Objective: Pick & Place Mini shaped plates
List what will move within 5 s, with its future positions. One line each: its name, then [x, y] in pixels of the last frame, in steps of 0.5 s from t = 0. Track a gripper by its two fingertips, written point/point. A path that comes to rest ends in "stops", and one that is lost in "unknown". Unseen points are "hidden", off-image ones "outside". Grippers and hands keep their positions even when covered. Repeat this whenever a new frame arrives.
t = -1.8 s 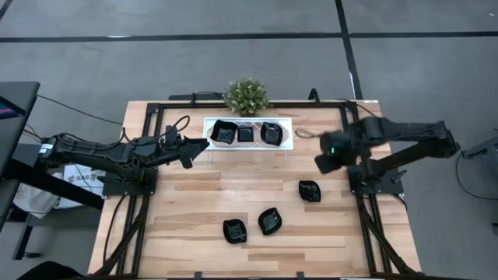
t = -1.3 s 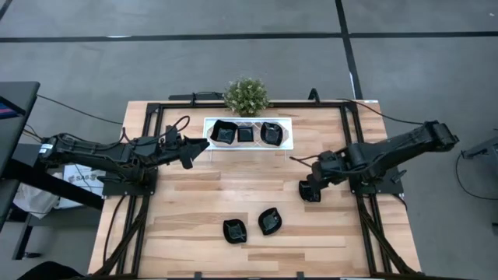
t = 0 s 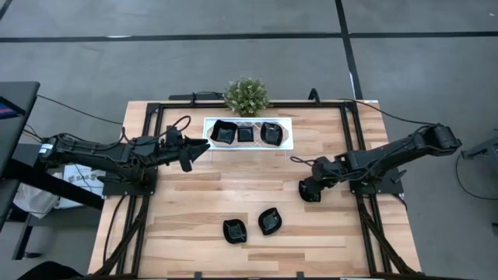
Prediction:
black leaf-shaped mini plate: [310, 191] [309, 189] [301, 163] [282, 135] [274, 130] [273, 133] stops
robot's right gripper: [310, 188]/[314, 187] [314, 185]/[314, 185] [310, 160]/[310, 160] [290, 126]/[291, 126] [278, 124]/[278, 124] [278, 125]/[278, 125] [279, 120]/[281, 119] [305, 171]/[307, 170] [296, 213]/[299, 211] [282, 221]/[288, 219] [275, 224]/[283, 222]

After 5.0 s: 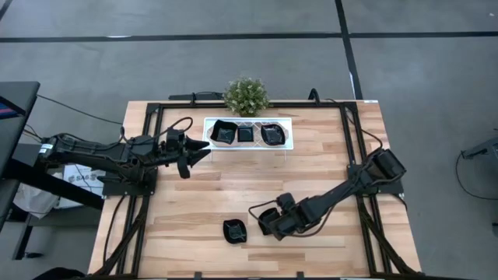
black leaf-shaped mini plate: [270, 221] [270, 221] [271, 221] [277, 204] [281, 168] [281, 134] [275, 131] stops
robot's right gripper: [275, 224]/[283, 222] [274, 223]/[280, 221] [276, 222]/[279, 221] [283, 210]/[284, 210] [292, 149]/[292, 149] [284, 119]/[284, 119] [273, 125]/[273, 125] [270, 124]/[270, 124] [269, 126]/[268, 123] [277, 121]/[276, 116] [277, 190]/[277, 184]

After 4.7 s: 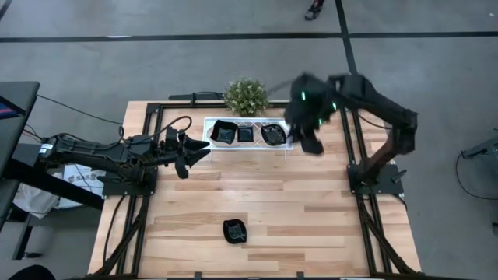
black leaf-shaped mini plate: [235, 231] [235, 231] [235, 231] [235, 231] [235, 231] [236, 233] [236, 234] [238, 235] [242, 223] [250, 197] [275, 140]
robot's left gripper: [210, 144]/[210, 150] [206, 155]/[205, 162] [185, 162]/[182, 170] stops
robot's right gripper: [289, 144]/[288, 139] [260, 216]/[260, 210] [241, 227]/[242, 221] [236, 224]/[237, 219] [240, 230]/[241, 225] [240, 231]/[241, 226] [240, 230]/[241, 227] [241, 229]/[241, 228] [242, 227]/[242, 226] [253, 187]/[253, 187] [279, 134]/[279, 134]

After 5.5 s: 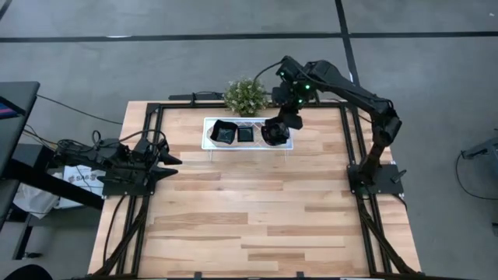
robot's left gripper: [182, 163]/[178, 172] [182, 163]/[178, 171] [182, 162]/[178, 171] [182, 162]/[178, 171] [180, 170]/[174, 179] [179, 172]/[174, 181] [179, 170]/[175, 180] [181, 170]/[177, 179] [185, 173]/[182, 182] stops
robot's right gripper: [278, 120]/[278, 120] [273, 123]/[273, 123] [273, 127]/[272, 126] [270, 120]/[269, 116] [283, 109]/[283, 109] [288, 131]/[288, 131] [306, 146]/[306, 145] [323, 147]/[323, 147] [313, 152]/[313, 152] stops

